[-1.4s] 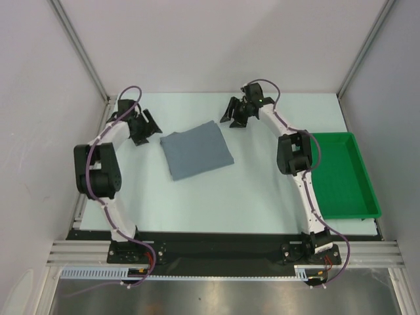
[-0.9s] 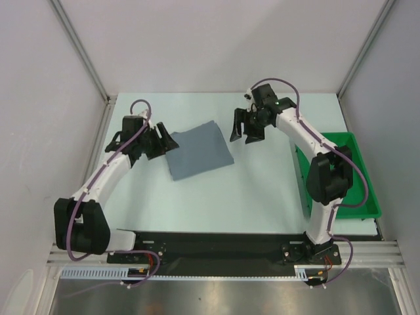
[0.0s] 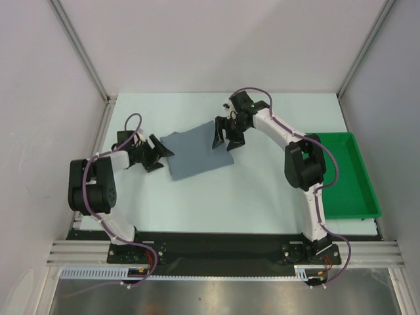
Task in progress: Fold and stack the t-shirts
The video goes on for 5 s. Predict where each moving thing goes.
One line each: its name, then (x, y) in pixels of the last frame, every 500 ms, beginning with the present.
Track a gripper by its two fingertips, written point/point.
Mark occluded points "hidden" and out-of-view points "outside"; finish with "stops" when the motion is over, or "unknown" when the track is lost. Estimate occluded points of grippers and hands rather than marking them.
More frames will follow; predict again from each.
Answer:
folded grey-blue t-shirt: (197, 150) (197, 150) (195, 147) (185, 135) (164, 122) (146, 111) stops
robot's left gripper: (163, 165)/(173, 154) (170, 163)/(177, 155) (172, 157)/(172, 157) (162, 128)/(162, 128) (138, 113)/(138, 113) (126, 110)/(126, 110) (122, 109)/(124, 109) (113, 111)/(122, 106) (107, 98)/(116, 92) (171, 129)/(187, 123) (170, 161)/(182, 161)
robot's right gripper: (214, 148)/(227, 150) (227, 148)/(240, 151) (240, 157)/(254, 160) (248, 185)/(261, 185) (248, 183)/(263, 185) (246, 174)/(262, 177) (247, 174)/(262, 177) (248, 174)/(263, 178) (248, 174)/(263, 178) (252, 166)/(268, 175) (257, 189)/(267, 194)

